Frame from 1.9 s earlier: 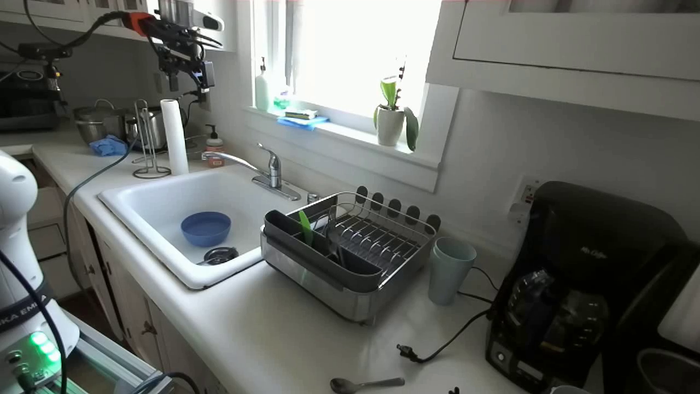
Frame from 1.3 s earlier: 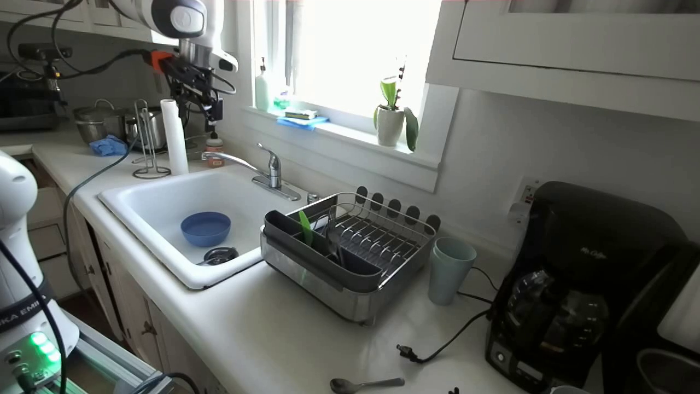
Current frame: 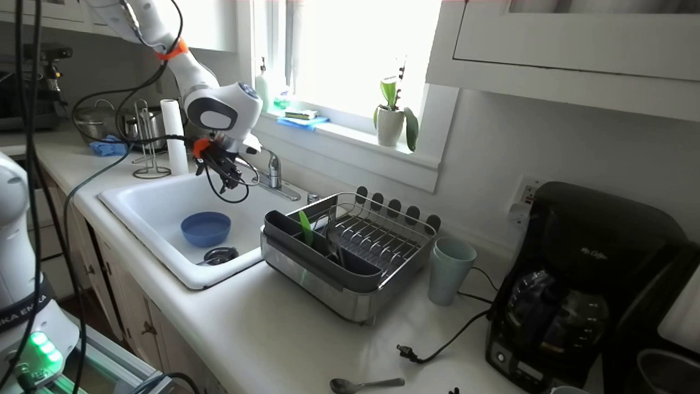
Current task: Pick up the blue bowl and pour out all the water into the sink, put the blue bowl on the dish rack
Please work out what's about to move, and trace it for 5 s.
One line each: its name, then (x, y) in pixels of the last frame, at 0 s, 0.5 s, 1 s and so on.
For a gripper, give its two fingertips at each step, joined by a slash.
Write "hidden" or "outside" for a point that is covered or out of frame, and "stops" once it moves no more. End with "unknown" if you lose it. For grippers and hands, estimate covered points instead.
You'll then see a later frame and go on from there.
blue bowl: (206, 229) (206, 229) (206, 229) (206, 229) (206, 229) (205, 230) (205, 232) (205, 232) (208, 231) (219, 228) (224, 229)
gripper: (222, 192)/(200, 176) (230, 218)/(209, 202) (233, 222)/(213, 207) (234, 230)/(216, 218) (228, 234)/(219, 229) (230, 234)/(226, 232) (233, 235)/(224, 230) (229, 234)/(228, 233) (233, 233)/(231, 232) (245, 223)/(243, 223) (247, 219)/(246, 219)

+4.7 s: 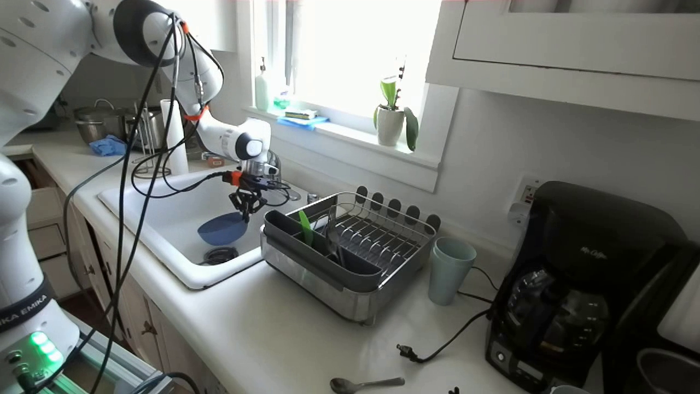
blue bowl: (223, 229) (225, 229) (236, 225) (248, 217) (258, 209) (259, 208) (255, 219) (249, 228) (242, 235) (236, 241) (235, 242)
gripper: (247, 221)/(245, 221) (248, 216)/(246, 216) (253, 207)/(251, 207) (261, 196)/(259, 197) (265, 184)/(264, 186) (265, 182)/(264, 184) (270, 199)/(268, 200) (258, 217)/(256, 217) (251, 232)/(249, 232) (259, 238)/(257, 238) (267, 241)/(255, 238)

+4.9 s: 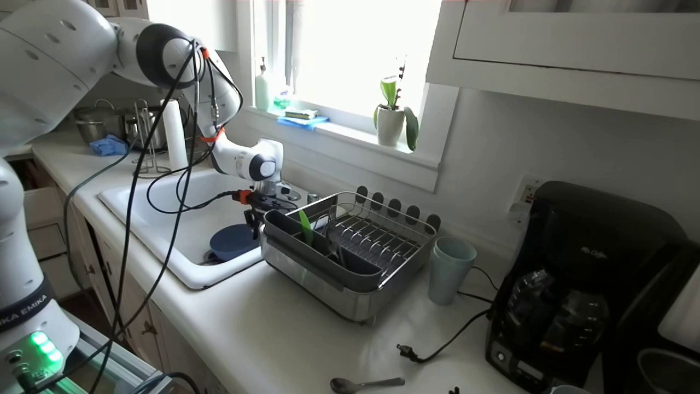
blue bowl: (235, 242) (235, 242) (236, 239) (236, 230) (236, 213) (236, 210) (245, 205) (247, 194) (249, 181) (253, 170) (257, 159)
gripper: (265, 241)/(256, 238) (265, 244)/(252, 241) (259, 242)/(257, 242) (261, 233)/(260, 233) (263, 205)/(261, 205) (261, 198)/(259, 199) (266, 188)/(265, 189) (265, 172)/(264, 173) (262, 156)/(261, 157) (262, 138)/(261, 139) (260, 130)/(260, 131)

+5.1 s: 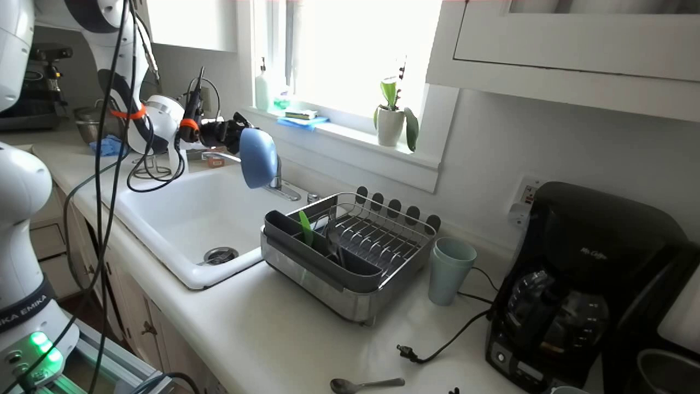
blue bowl: (257, 158) (261, 173) (264, 188) (268, 184) (280, 169) (298, 161) (310, 165) (323, 171) (337, 182) (348, 192) (354, 195)
gripper: (260, 130)/(260, 131) (273, 151)/(272, 152) (279, 167)/(278, 169) (281, 163)/(280, 164) (291, 142)/(290, 143) (310, 128)/(310, 130) (322, 132)/(321, 134) (328, 135)/(327, 137) (345, 149)/(345, 151) (354, 164)/(354, 166) (358, 164)/(357, 165)

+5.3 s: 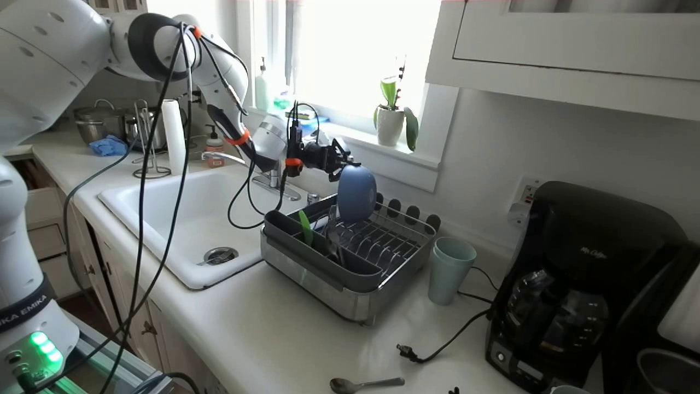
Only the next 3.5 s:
gripper: (358, 164)/(358, 165) (354, 165)/(353, 168) (351, 160)/(349, 179) (350, 146)/(346, 177) (350, 138)/(343, 168) (356, 136)/(344, 162) (359, 127)/(347, 153) (366, 127)/(352, 147)

